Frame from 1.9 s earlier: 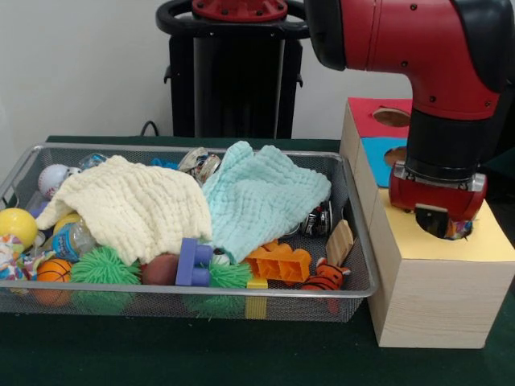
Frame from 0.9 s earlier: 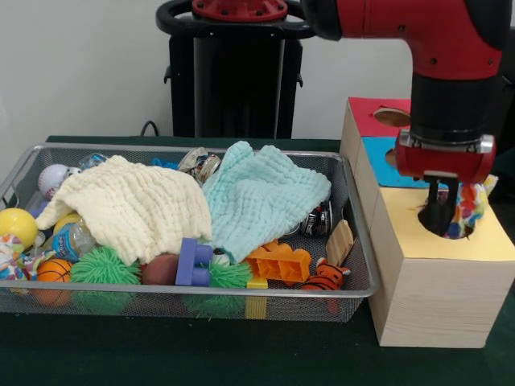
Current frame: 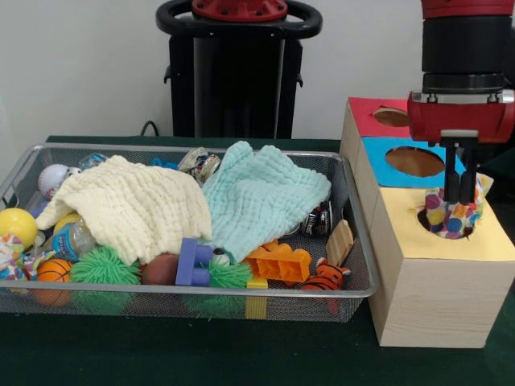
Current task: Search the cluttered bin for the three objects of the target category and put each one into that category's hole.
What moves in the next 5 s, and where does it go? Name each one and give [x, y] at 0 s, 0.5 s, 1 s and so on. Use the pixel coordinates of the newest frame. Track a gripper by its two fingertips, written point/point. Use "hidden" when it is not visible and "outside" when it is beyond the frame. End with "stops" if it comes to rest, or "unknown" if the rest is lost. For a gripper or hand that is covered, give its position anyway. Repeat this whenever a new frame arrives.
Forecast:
crumpled polka-dot paper: [458, 206] [458, 206] [458, 206] [458, 206] [458, 206] [458, 206] [458, 208] [460, 214] [463, 225] [454, 226] [451, 221]
black two-finger robot gripper: [451, 202]/[467, 203] [465, 178]/[479, 179] [464, 163]/[478, 164] [449, 167]/[462, 168] [447, 174]/[461, 174] [455, 179]/[468, 180] [467, 189]/[480, 190] [480, 211]/[494, 212] [481, 239]/[496, 240] [467, 240]/[482, 243] [428, 208]/[442, 211]

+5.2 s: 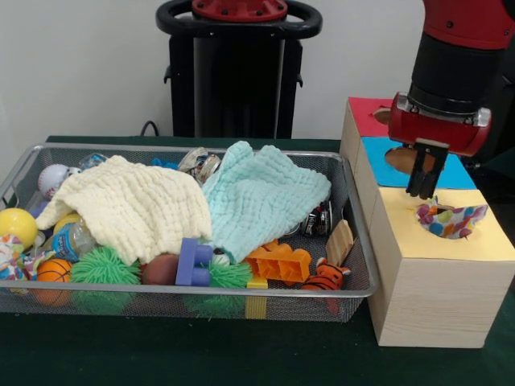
black two-finger robot gripper: [412, 195]/[426, 198] [398, 190]/[411, 193] [410, 190]/[424, 192] [439, 175]/[454, 176] [457, 179]/[472, 182] [457, 215]/[472, 216] [444, 242]/[459, 244] [445, 244]/[459, 245] [444, 240]/[459, 242] [440, 232]/[455, 234] [437, 233]/[451, 235]

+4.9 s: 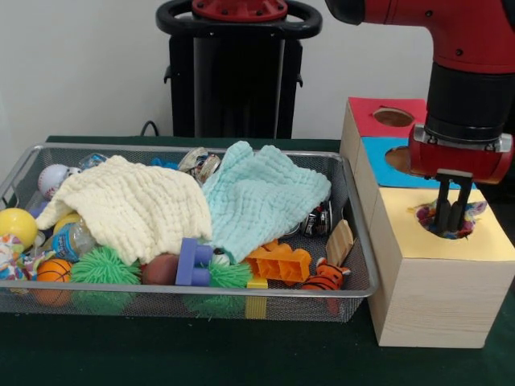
black two-finger robot gripper: [439, 231]/[454, 232] [428, 241]/[442, 244] [426, 251]/[440, 253] [435, 242]/[449, 244] [462, 212]/[476, 214] [490, 162]/[504, 164] [490, 123]/[503, 124] [416, 119]/[434, 120] [280, 137]/[304, 141] [157, 136]/[214, 149] [50, 168]/[102, 188]

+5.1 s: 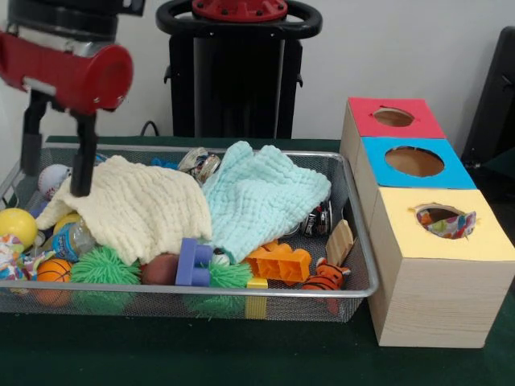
black two-finger robot gripper: [29, 175]/[80, 195] [39, 244]/[85, 264] [73, 269]/[117, 290] [70, 271]/[113, 291] [16, 257]/[55, 278] [1, 241]/[13, 259] [0, 236]/[31, 253] [25, 242]/[58, 260] [29, 251]/[62, 270] [36, 259]/[69, 278] [36, 260]/[69, 278]

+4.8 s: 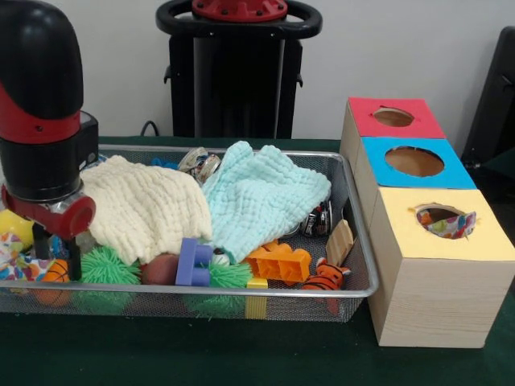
crumpled polka-dot paper: [18, 262] [15, 261] [12, 264] [12, 266] [11, 270] [9, 272] [9, 273] [14, 256] [35, 217] [133, 170] [261, 129]
black two-finger robot gripper: [43, 262]/[75, 281] [30, 257]/[62, 276] [13, 251]/[44, 270] [13, 256]/[43, 274] [9, 263]/[38, 282] [15, 275]/[27, 282] [16, 277]/[26, 282] [29, 254]/[40, 260] [58, 215]/[71, 221] [147, 171]/[167, 175] [266, 129]/[291, 132]

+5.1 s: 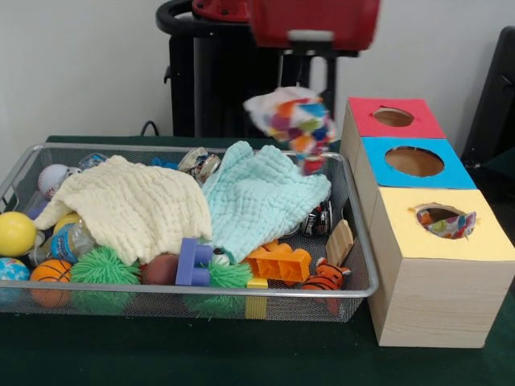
crumpled polka-dot paper: [296, 123] [430, 108] [441, 124] [423, 153] [453, 162] [480, 182] [466, 220] [453, 229] [448, 223] [437, 219] [434, 213]
black two-finger robot gripper: [301, 122]/[326, 124] [429, 108]/[451, 109] [439, 123]/[461, 124] [424, 148]/[444, 149] [453, 161]/[471, 162] [473, 184]/[491, 186] [464, 216]/[482, 219] [454, 223]/[473, 226] [449, 216]/[467, 219] [437, 212]/[455, 214] [434, 206]/[452, 209]

